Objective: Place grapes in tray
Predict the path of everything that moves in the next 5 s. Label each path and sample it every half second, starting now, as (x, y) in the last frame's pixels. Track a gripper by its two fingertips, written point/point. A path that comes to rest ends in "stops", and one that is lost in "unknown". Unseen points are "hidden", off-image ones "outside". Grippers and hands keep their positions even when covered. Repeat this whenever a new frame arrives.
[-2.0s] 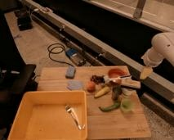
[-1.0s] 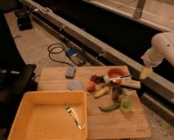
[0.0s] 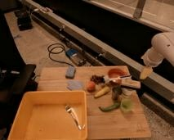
robot's right gripper: (141, 78)/(142, 60) (140, 76)/(140, 57) (124, 73)/(121, 55) (108, 75)/(102, 57) (105, 76)/(99, 58) (107, 76)/(100, 60) (100, 79)/(93, 65) (96, 82)/(90, 69) (96, 83)/(91, 70) (97, 84)/(92, 71) (96, 84)/(92, 73)

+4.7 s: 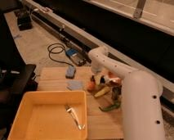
dark red grape bunch: (97, 79) (97, 79) (97, 78) (94, 74) (89, 70) (84, 72) (79, 74) (70, 80) (62, 90) (56, 101) (50, 108)
robot's right gripper: (97, 85)/(92, 72) (96, 83)/(93, 75) (94, 81)/(94, 80) (93, 76)/(92, 75) (87, 71)/(86, 70) (79, 76)/(78, 75) (78, 77)/(77, 77) (72, 81)/(71, 80) (63, 91)/(62, 91) (57, 105)/(56, 104) (56, 107)/(55, 107)

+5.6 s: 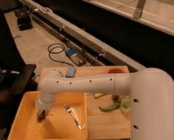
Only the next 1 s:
dark red grape bunch: (42, 115) (43, 117) (45, 118)
robot's right gripper: (42, 117)/(40, 118) (50, 120)/(36, 120) (50, 120)/(35, 120)

